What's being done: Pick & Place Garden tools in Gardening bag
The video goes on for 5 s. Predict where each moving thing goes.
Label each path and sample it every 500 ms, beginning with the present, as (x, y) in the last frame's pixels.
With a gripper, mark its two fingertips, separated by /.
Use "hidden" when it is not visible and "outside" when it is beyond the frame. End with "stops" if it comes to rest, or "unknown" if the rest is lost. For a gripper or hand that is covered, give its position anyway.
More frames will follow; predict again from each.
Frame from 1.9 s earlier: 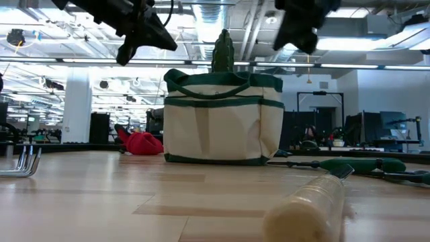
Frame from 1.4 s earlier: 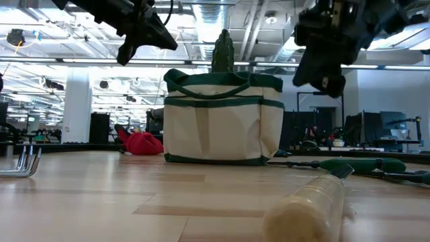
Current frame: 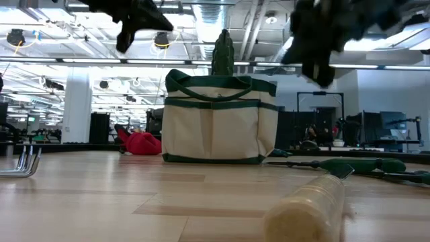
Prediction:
robot's left gripper: (173, 29)/(174, 29) outside outside outside outside outside outside outside outside outside outside
robot's right gripper: (282, 61)/(282, 61) outside outside outside (292, 11)/(292, 11) (292, 8)/(292, 8) (288, 14)/(288, 14) (289, 21)/(289, 21) (303, 38)/(303, 38) stops

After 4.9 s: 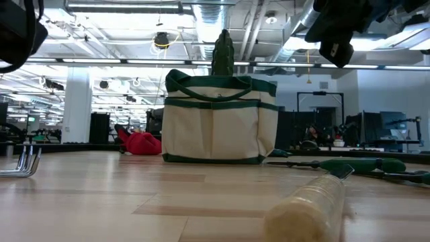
hand rake with wooden handle: (20, 166) (20, 166) (20, 166) (21, 166) (23, 166) (24, 157) (17, 111) (28, 45) (57, 19) hidden hidden
robot's left gripper: outside outside outside outside outside outside outside (48, 43)/(52, 37) (119, 10)/(122, 4) outside outside
robot's right gripper: (305, 39)/(305, 39) (305, 39)/(305, 39) (305, 39)/(305, 39) (305, 39)/(305, 39) (305, 39)/(305, 39) (305, 39)/(305, 39) (305, 39)/(305, 39) (303, 49)/(303, 49) (303, 35)/(303, 35) outside outside

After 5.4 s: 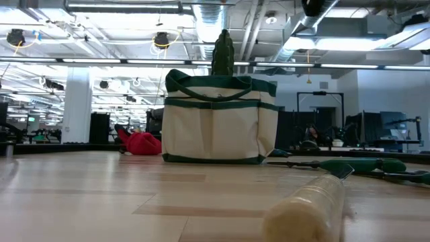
hand rake with wooden handle: hidden (225, 7) (226, 6) (229, 5) (245, 3) (244, 3) (247, 5) (252, 6) (263, 8) (258, 15) (223, 42)
robot's right gripper: outside outside outside outside outside outside outside outside outside outside (205, 14)/(205, 14)

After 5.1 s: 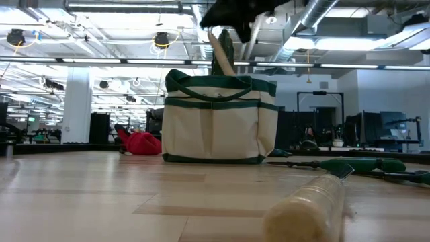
hand rake with wooden handle: (216, 47) (221, 68) (221, 91) (220, 104) hidden hidden hidden hidden hidden hidden hidden
robot's right gripper: (200, 25)/(200, 25) (201, 55)/(201, 55) (198, 86)/(198, 86) (206, 97)/(206, 97) (207, 97)/(207, 98) (205, 73)/(206, 77) outside outside outside outside outside

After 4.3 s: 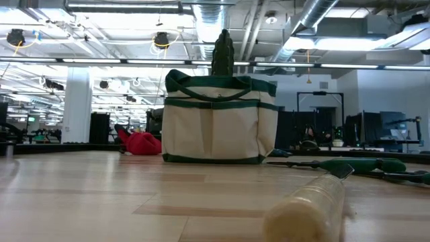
robot's right gripper: outside outside outside outside outside outside outside outside (289, 3)/(289, 3) (311, 36)/(311, 36) (352, 31)/(352, 31)

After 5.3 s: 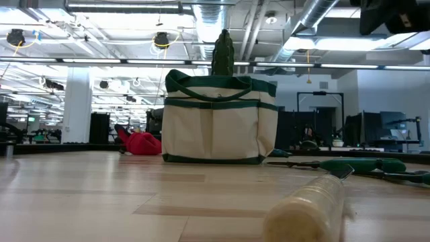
robot's right gripper: (362, 34)/(362, 34) (354, 53)/(354, 53) (345, 54)/(345, 54) (330, 63)/(330, 63) (346, 110)/(346, 110) (343, 117)/(343, 117) (339, 114)/(340, 120) (339, 134)/(342, 140) (341, 135)/(343, 142) (347, 174)/(349, 176) (350, 177)/(350, 178)

